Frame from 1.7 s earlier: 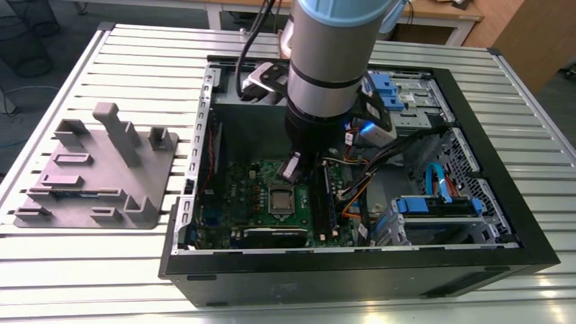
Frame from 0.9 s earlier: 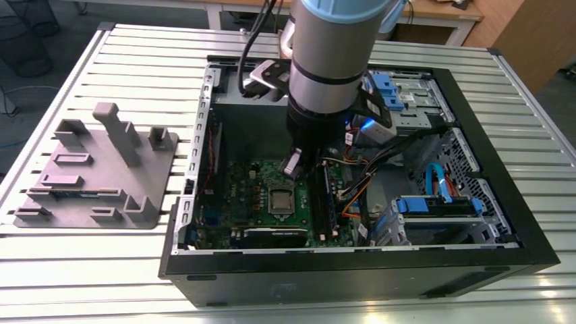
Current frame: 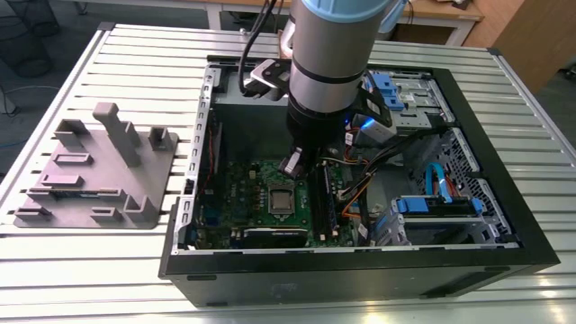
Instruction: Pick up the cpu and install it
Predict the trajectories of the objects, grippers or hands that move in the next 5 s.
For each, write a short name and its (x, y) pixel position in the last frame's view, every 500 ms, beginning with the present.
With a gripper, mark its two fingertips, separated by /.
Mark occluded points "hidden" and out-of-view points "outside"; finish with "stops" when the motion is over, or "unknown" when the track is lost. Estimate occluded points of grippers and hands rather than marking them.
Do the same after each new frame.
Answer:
gripper: (308, 183)/(308, 184) (309, 182)/(309, 183) (313, 181)/(313, 181) (319, 179)/(319, 179) (318, 173)/(318, 174) (318, 169)/(317, 169) (316, 167)/(316, 167) (313, 166)/(313, 166) stops

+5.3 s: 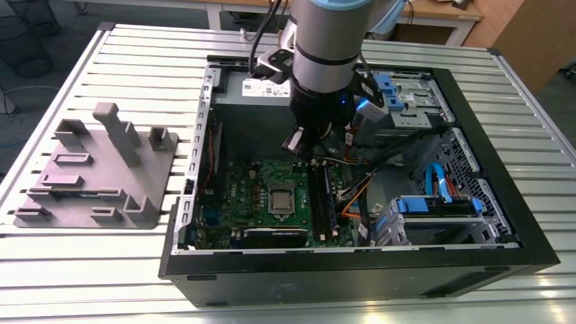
gripper: (308, 165)/(308, 165) (308, 168)/(308, 168) (308, 172)/(308, 173) (308, 177)/(308, 177) (309, 182)/(309, 183) (309, 188)/(309, 189) (310, 190)/(309, 190) (308, 190)/(308, 191) stops

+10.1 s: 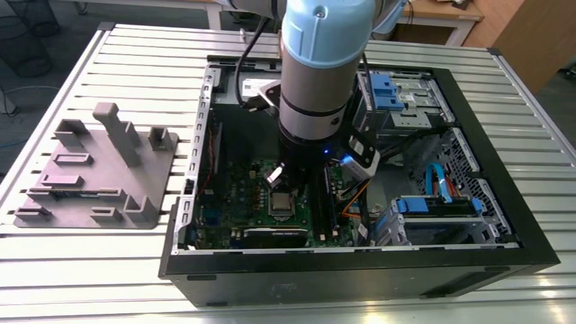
gripper: (302, 200)/(302, 200) (302, 202)/(302, 202) (302, 205)/(302, 205) (303, 207)/(303, 207) (305, 208)/(305, 208) (306, 210)/(305, 210) (306, 212)/(306, 212) stops

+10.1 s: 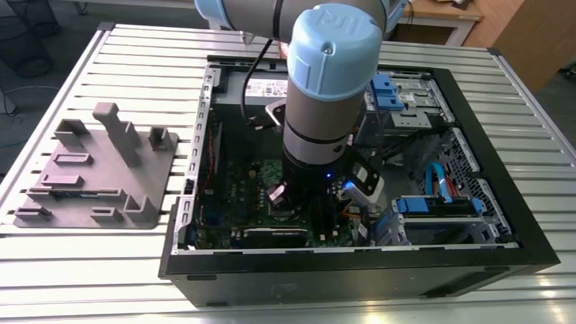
gripper: (306, 215)/(306, 215) (306, 213)/(306, 213) (307, 209)/(307, 210) (306, 210)/(305, 210) (304, 209)/(304, 209) (300, 209)/(300, 209) (299, 208)/(299, 208) stops

